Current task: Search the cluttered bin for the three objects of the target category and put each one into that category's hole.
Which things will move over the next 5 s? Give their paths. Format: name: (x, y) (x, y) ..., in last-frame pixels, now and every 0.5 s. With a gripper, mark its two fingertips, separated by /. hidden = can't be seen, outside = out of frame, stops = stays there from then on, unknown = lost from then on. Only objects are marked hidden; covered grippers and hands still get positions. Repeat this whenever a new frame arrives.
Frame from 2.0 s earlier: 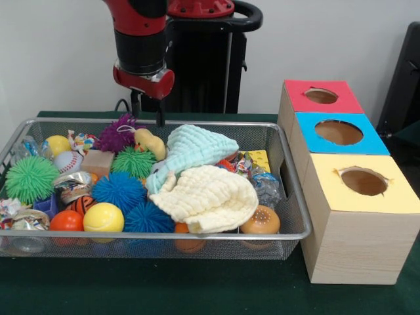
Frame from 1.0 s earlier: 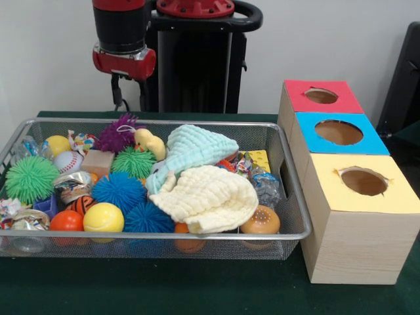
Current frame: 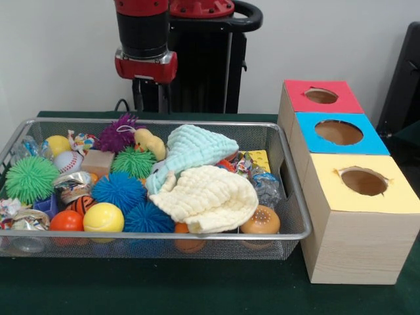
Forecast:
gripper: (164, 112)/(143, 110) (178, 115)/(158, 114) (179, 119)/(159, 118) (177, 121)/(157, 120) (173, 123)/(154, 121) (169, 132)/(150, 130) (171, 142)/(153, 140) (173, 149)/(155, 147) (172, 148)/(154, 146) (166, 143)/(148, 140) (156, 135)/(137, 132)

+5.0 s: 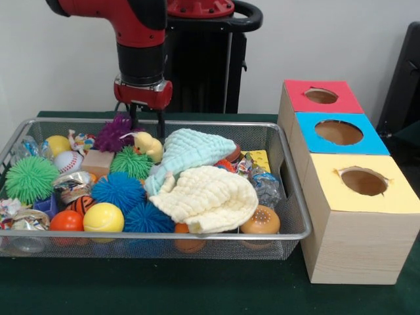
gripper: (156, 135)/(137, 132) (154, 134)/(135, 131) (155, 134)/(136, 131) (152, 134)/(133, 130) (149, 133)/(130, 128) (152, 133)/(133, 129) (167, 139)/(147, 135) (169, 146)/(150, 142) (160, 145)/(142, 141) (146, 144)/(129, 138) (144, 142)/(133, 139)

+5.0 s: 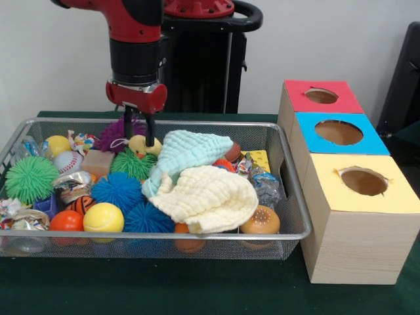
yellow plush duck: (144, 146) (146, 146) (147, 144) (148, 134) (152, 122) (153, 117) (159, 109) (179, 96) (192, 90) (217, 89) (253, 87)
gripper: (146, 143)/(129, 138) (140, 140)/(140, 140) (141, 139)/(141, 139) (140, 129)/(140, 129) (143, 113)/(143, 113) (143, 108)/(143, 108) (147, 100)/(147, 100) (171, 85)/(171, 85) (182, 80)/(182, 80) (199, 79)/(199, 79) (239, 78)/(239, 78)

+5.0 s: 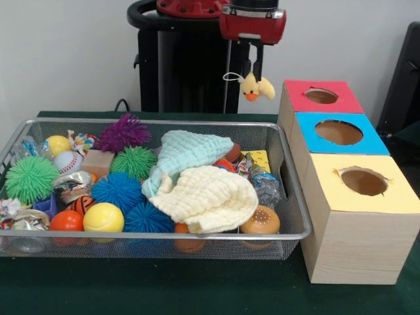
yellow plush duck: (257, 87) (271, 88) (280, 91) (288, 94) (291, 94) (293, 91) (298, 86) (307, 82) (316, 81) (325, 82) (325, 84)
gripper: (245, 78)/(245, 78) (263, 78)/(263, 78) (272, 83)/(272, 83) (281, 87)/(281, 87) (286, 87)/(286, 87) (288, 83)/(288, 83) (294, 74)/(294, 74) (298, 72)/(298, 72) (310, 70)/(310, 70) (320, 72)/(320, 72) (322, 74)/(319, 73)

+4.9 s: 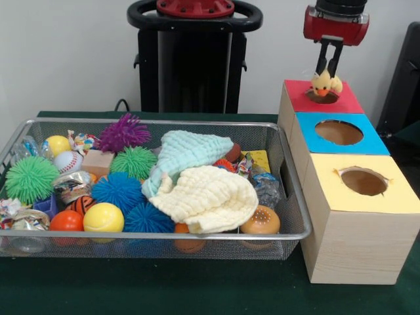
gripper: (320, 74)/(320, 74) (330, 75)/(309, 72) (326, 74)/(304, 70) (325, 74)/(303, 70) (324, 74)/(302, 70) (311, 81)/(289, 77) (268, 96)/(247, 90) (226, 106)/(205, 100) (213, 108)/(192, 102) (203, 113)/(182, 107) (183, 121)/(161, 115)

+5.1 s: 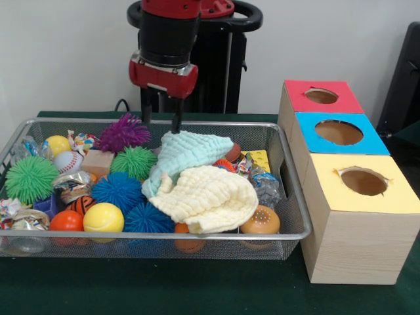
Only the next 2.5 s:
gripper: (163, 131)/(141, 125) (141, 142)/(119, 136) (132, 149)/(110, 142) (126, 153)/(103, 146) (105, 155)/(83, 148) (88, 157)/(67, 150)

